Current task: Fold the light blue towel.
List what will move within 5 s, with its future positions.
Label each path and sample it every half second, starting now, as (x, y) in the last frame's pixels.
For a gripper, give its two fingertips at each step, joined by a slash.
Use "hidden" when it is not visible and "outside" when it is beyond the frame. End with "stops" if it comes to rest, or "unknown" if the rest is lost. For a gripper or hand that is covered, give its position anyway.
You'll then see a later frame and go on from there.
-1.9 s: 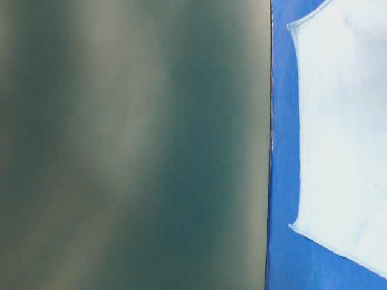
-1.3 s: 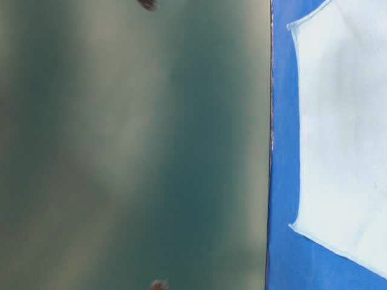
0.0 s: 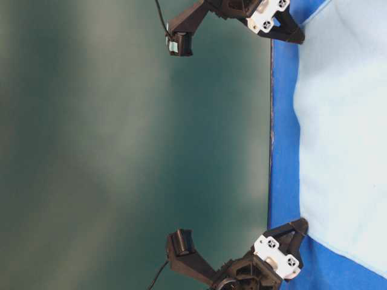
light blue towel: (346, 130) (345, 130) (335, 131) (345, 131) (358, 134) (364, 139) stops
left gripper: (304, 220)/(307, 224) (301, 221)/(305, 225) (269, 220)/(272, 224) (297, 242)/(301, 246) (334, 267)/(340, 274) (365, 282)/(372, 288) (362, 277)/(373, 285) (329, 255)/(364, 279) (302, 232)/(331, 240) (327, 235)/(356, 241) (347, 237)/(355, 243)
right gripper: (301, 43)/(304, 39) (299, 41)/(302, 37) (278, 36)/(281, 32) (300, 16)/(303, 14) outside outside outside outside (310, 0)/(333, 0) (346, 1)/(371, 0) (346, 1)/(354, 0)

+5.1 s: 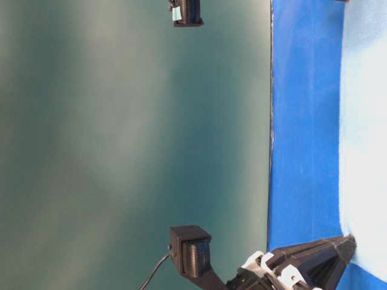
light blue towel: (365, 138) (358, 138) (307, 139) (265, 139) (267, 125) (263, 98) (279, 76) (310, 58) (341, 40) (346, 77) (347, 77)
left gripper: (352, 237)/(355, 243) (337, 247)/(340, 253) (230, 244)/(233, 248) (188, 239)/(192, 244) (197, 169)/(202, 174) (187, 90)/(197, 96) (213, 51)/(224, 56) (264, 40)/(275, 46) (316, 29)/(326, 35) (341, 84)/(351, 90) (326, 101)/(367, 97)
right gripper: (346, 1)/(349, 0) (325, 0)/(329, 0) outside outside (187, 57)/(190, 54) (181, 105)/(184, 102) (188, 118)/(191, 115) (206, 103)/(210, 100) (225, 88)/(228, 85) (236, 129)/(239, 125) (243, 132)/(247, 128)

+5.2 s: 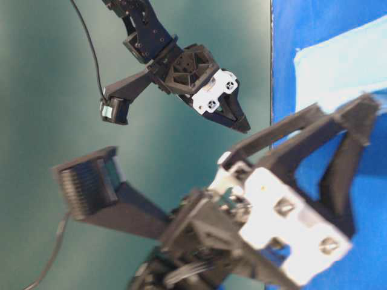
light blue towel: (347, 76) (342, 92) (343, 101) (343, 101) (343, 101) (343, 101) (344, 100) (344, 98) (334, 94) (330, 93) (341, 91)
left gripper: (319, 108)/(374, 100) (221, 162)/(239, 172) (155, 219)/(162, 229) (157, 229)/(165, 234) (194, 191)/(200, 195) (263, 147)/(266, 151) (293, 142)/(297, 146) (297, 151)/(300, 154) (267, 148)/(271, 151) (260, 144)/(264, 148) (306, 151)/(312, 157)
right gripper: (246, 132)/(250, 129) (219, 95)/(225, 91) (196, 32)/(203, 29) (191, 9)/(196, 6) (221, 33)/(227, 29) (280, 62)/(284, 58) (304, 68)/(308, 64) (302, 70)/(305, 66) (279, 65)/(283, 61) (270, 57)/(273, 53) (303, 32)/(308, 27)

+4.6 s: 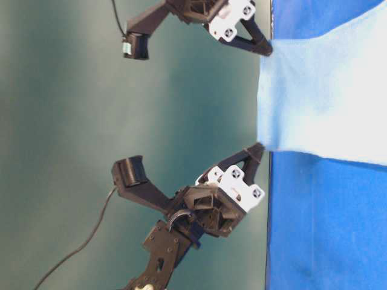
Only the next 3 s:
light blue towel: (330, 92) (344, 90) (355, 87) (359, 86) stops
left gripper: (259, 144)/(264, 147) (316, 153)/(324, 159) (358, 156)/(366, 164) (368, 156)/(384, 167) (352, 156)/(383, 166) (206, 201)/(223, 226) outside
right gripper: (268, 56)/(272, 51) (311, 27)/(316, 21) (353, 10)/(359, 5) (370, 11)/(382, 4) (358, 20)/(382, 13) outside outside

